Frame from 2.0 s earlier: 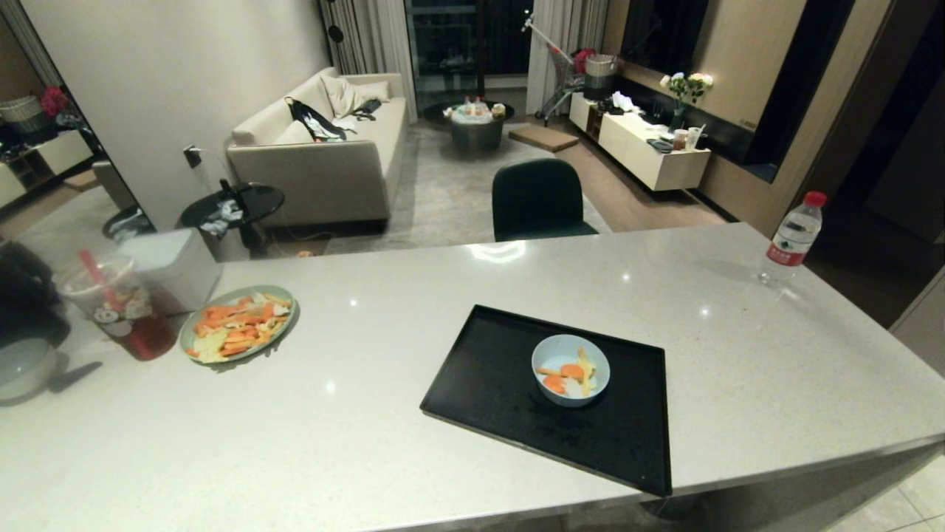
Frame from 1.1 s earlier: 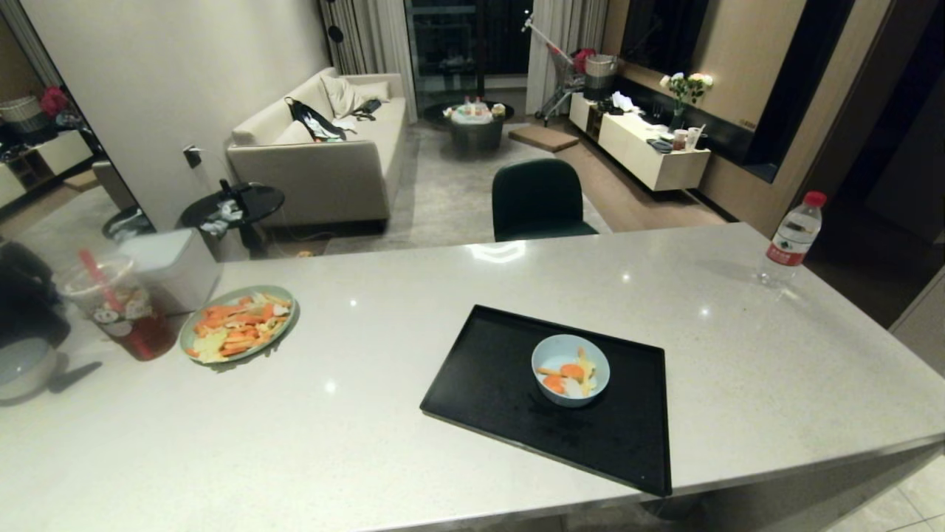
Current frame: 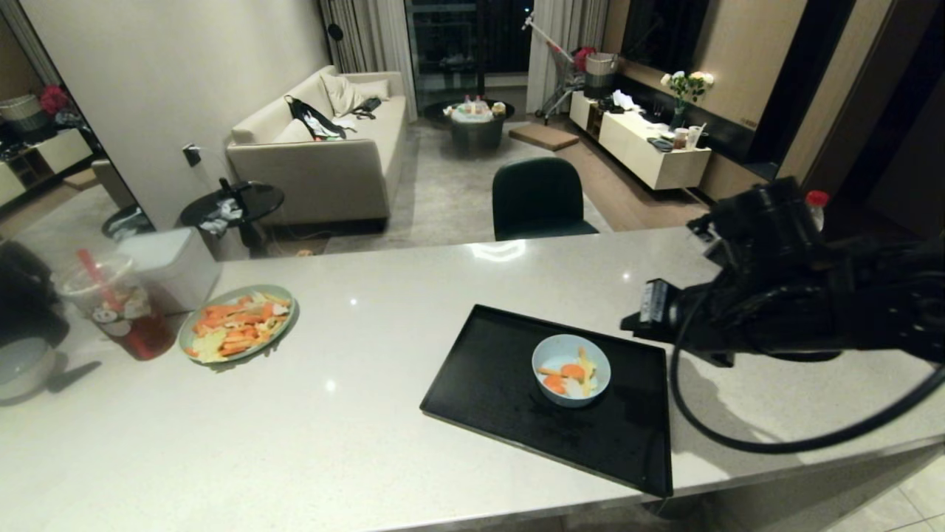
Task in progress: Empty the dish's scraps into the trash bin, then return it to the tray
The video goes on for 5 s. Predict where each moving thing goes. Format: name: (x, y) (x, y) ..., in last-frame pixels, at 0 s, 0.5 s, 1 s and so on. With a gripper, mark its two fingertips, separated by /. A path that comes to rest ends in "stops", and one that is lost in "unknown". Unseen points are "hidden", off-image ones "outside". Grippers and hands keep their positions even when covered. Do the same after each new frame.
light blue bowl with food scraps: (570, 369) (570, 369) (570, 369) (570, 369) (570, 369) (570, 369) (570, 369) (563, 362) (554, 370) (545, 382) (581, 434)
robot's right gripper: (627, 326)/(640, 332) (569, 352)/(614, 375) (570, 357)/(625, 388) (580, 363)/(641, 397) (576, 364)/(636, 398) (568, 366)/(626, 399) (581, 373)/(608, 388) (592, 374)/(594, 375) (596, 374)/(598, 375) (585, 393)/(587, 394) (607, 436)/(609, 437)

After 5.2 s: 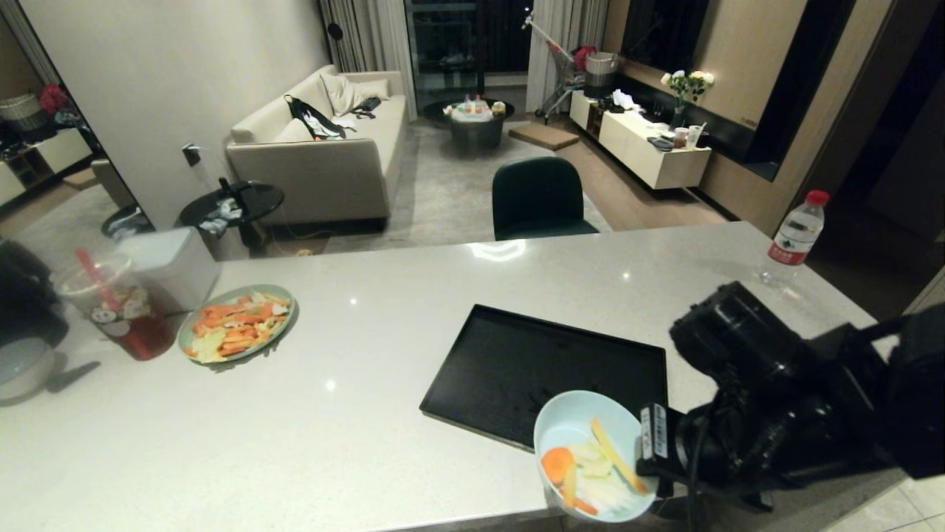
light blue bowl with food scraps: (596, 457) (647, 493) (698, 529) (715, 531) hidden hidden hidden (723, 531) stops
robot's right gripper: (642, 470)/(645, 471) outside outside outside outside outside outside outside outside outside outside

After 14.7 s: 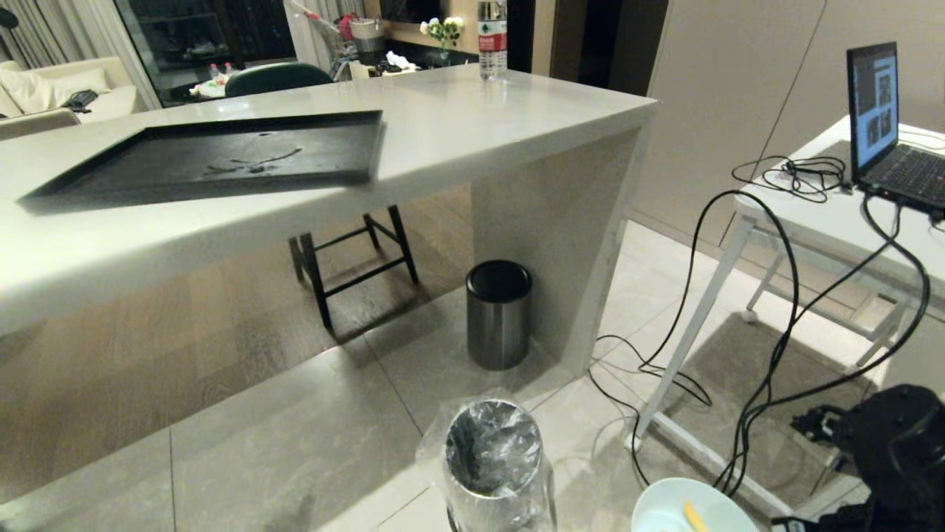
light blue bowl with food scraps: (694, 525) (694, 525) (694, 525) (692, 523) (689, 523) (689, 523) (690, 523) (690, 521) (693, 519) (696, 516) (664, 441)
robot's right gripper: outside outside outside outside outside outside outside outside outside outside (729, 448)/(732, 449)

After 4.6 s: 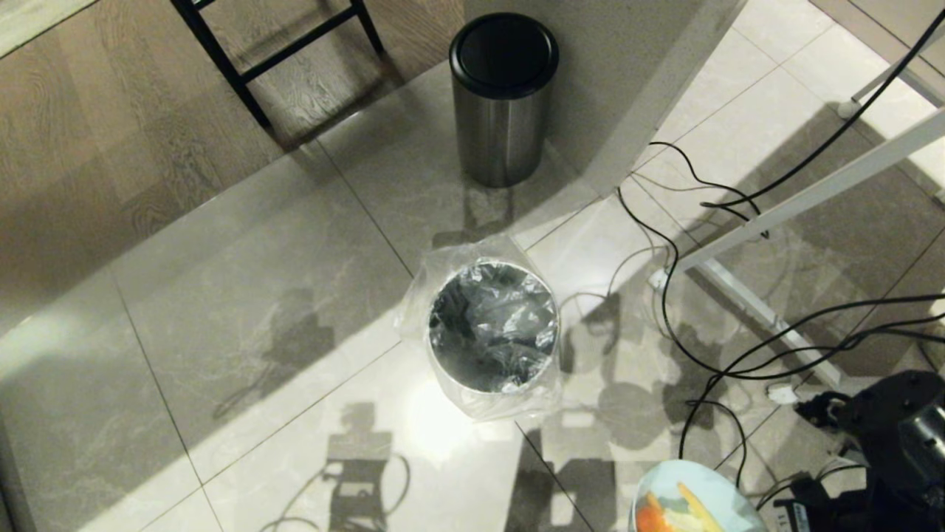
light blue bowl with food scraps: (697, 516) (656, 422) (616, 329) (575, 253) (533, 245) (494, 241) (467, 249) (439, 258) (432, 269) (447, 282) (470, 284)
robot's right gripper: outside (721, 419)/(724, 420) (676, 319)/(679, 320) (612, 257)/(615, 258) (564, 257)/(567, 257) (535, 229)/(538, 228) (493, 206)/(495, 205) (462, 227)/(464, 226) (463, 233)/(465, 231) (478, 249)/(480, 247) (497, 251)/(499, 249)

